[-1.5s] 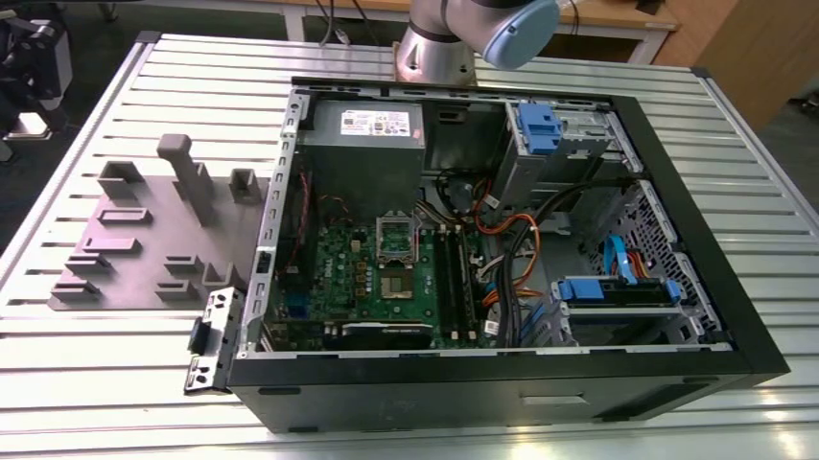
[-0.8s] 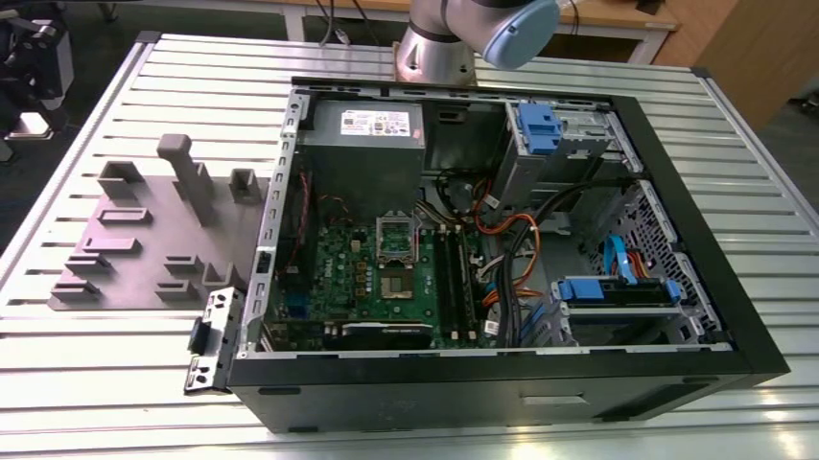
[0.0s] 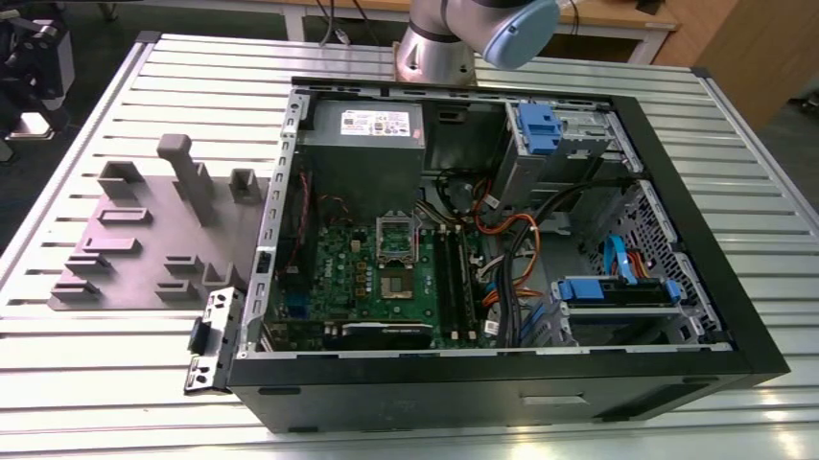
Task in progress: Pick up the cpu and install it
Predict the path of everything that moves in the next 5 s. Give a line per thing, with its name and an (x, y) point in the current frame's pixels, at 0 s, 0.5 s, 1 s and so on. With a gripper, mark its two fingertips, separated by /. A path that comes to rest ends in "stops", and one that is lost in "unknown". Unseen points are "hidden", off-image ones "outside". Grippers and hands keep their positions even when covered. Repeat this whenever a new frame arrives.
square silver CPU: (29, 125) (27, 123) (25, 120) (23, 118) (20, 115) (17, 110) (14, 106) (12, 102) (8, 98) stops
gripper: (67, 137)/(25, 136) (67, 137)/(25, 136) (66, 136)/(25, 136) (63, 132)/(21, 131) (58, 126)/(16, 126) (55, 121)/(12, 121) (52, 118)/(9, 117) (49, 114)/(5, 114) (46, 110)/(2, 110) stops

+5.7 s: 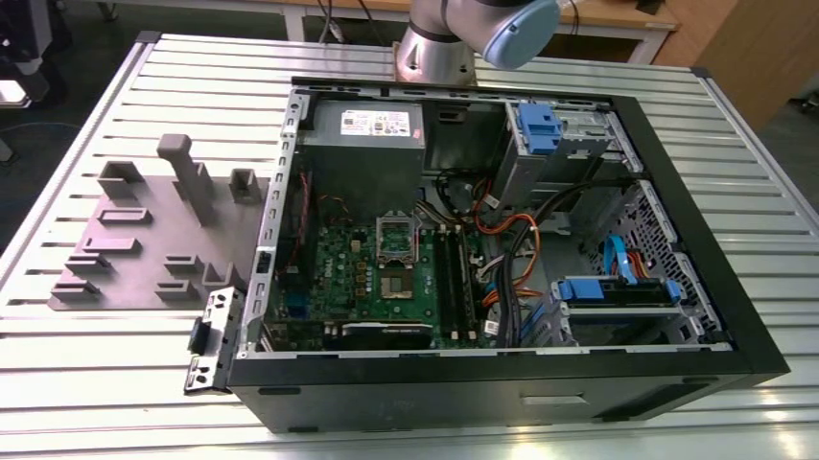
square silver CPU: (6, 93) (11, 93) (14, 94) (17, 95) (19, 95) (21, 96) (23, 96) (24, 96) (26, 96) stops
gripper: (44, 106)/outside (48, 106)/(3, 106) (54, 106)/(9, 106) (54, 108)/(9, 107) (56, 108)/(11, 108) (58, 108)/(13, 108) (59, 108)/(15, 108) (60, 108)/(16, 108) (62, 108)/(17, 108) stops

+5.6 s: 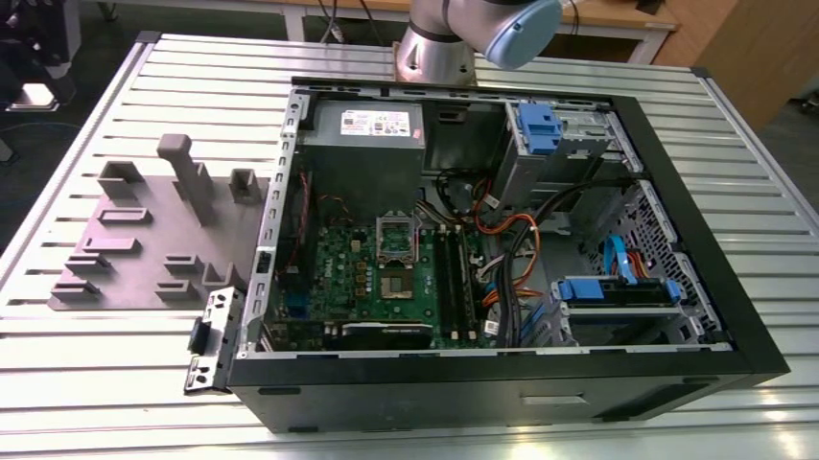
square silver CPU: (35, 96) (38, 97) (42, 97) (46, 97) (48, 97) (49, 97) (51, 97) stops
gripper: (71, 108)/(26, 108) (76, 109)/(31, 108) (78, 109)/(33, 108) (82, 109)/(38, 108) (83, 109)/(39, 108) (85, 109)/(41, 108) (86, 109)/(42, 108) (87, 109)/(43, 108) stops

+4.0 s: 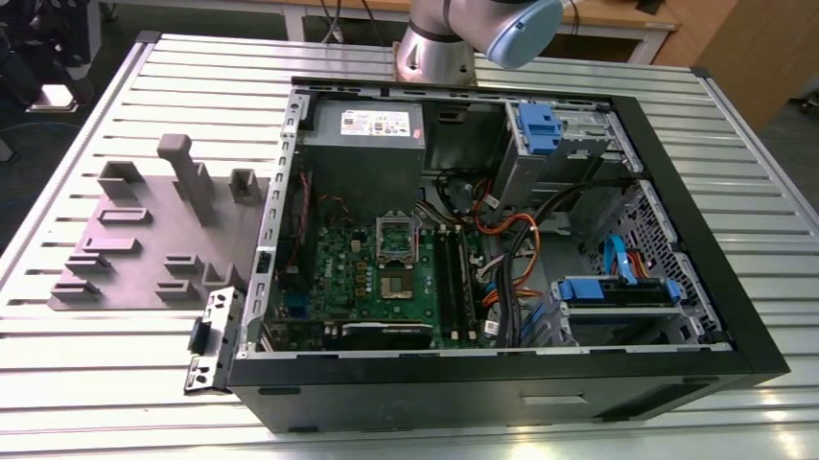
square silver CPU: (54, 97) (55, 97) (57, 97) (60, 97) (62, 97) (63, 97) (65, 97) stops

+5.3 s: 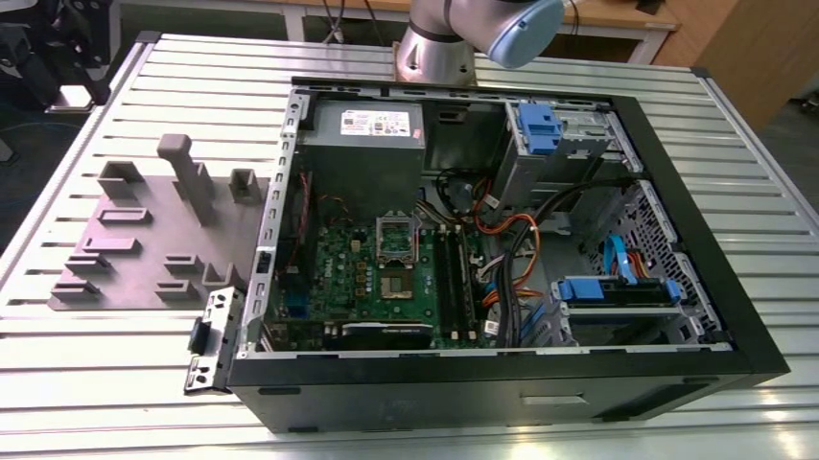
square silver CPU: (72, 97) (73, 97) (75, 97) (81, 98) (85, 98) (88, 98) (90, 98) (94, 98) (97, 98) stops
gripper: (106, 109)/(63, 109) (107, 109)/(64, 109) (109, 109)/(66, 109) (114, 109)/(71, 109) (119, 109)/(76, 109) (121, 109)/(78, 109) (124, 109)/(80, 109) (127, 110)/(84, 109) (130, 110)/(87, 109) stops

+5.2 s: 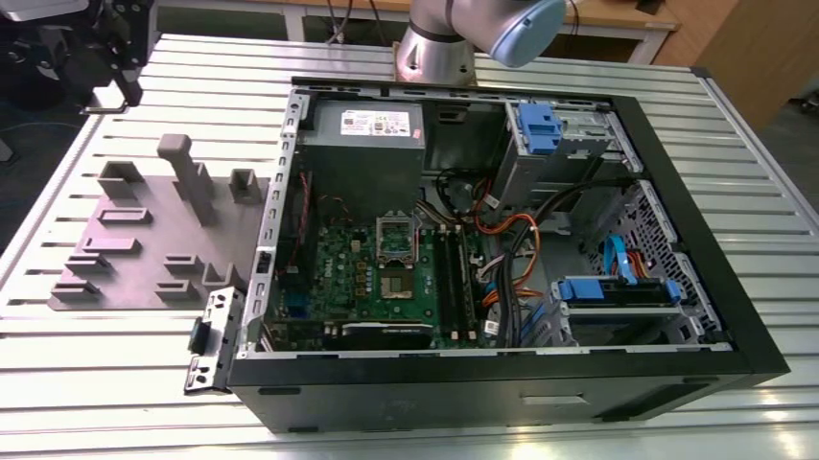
square silver CPU: (105, 98) (107, 98) (109, 98) (109, 98) (110, 98) (111, 98) (111, 98) (114, 99) (118, 100) stops

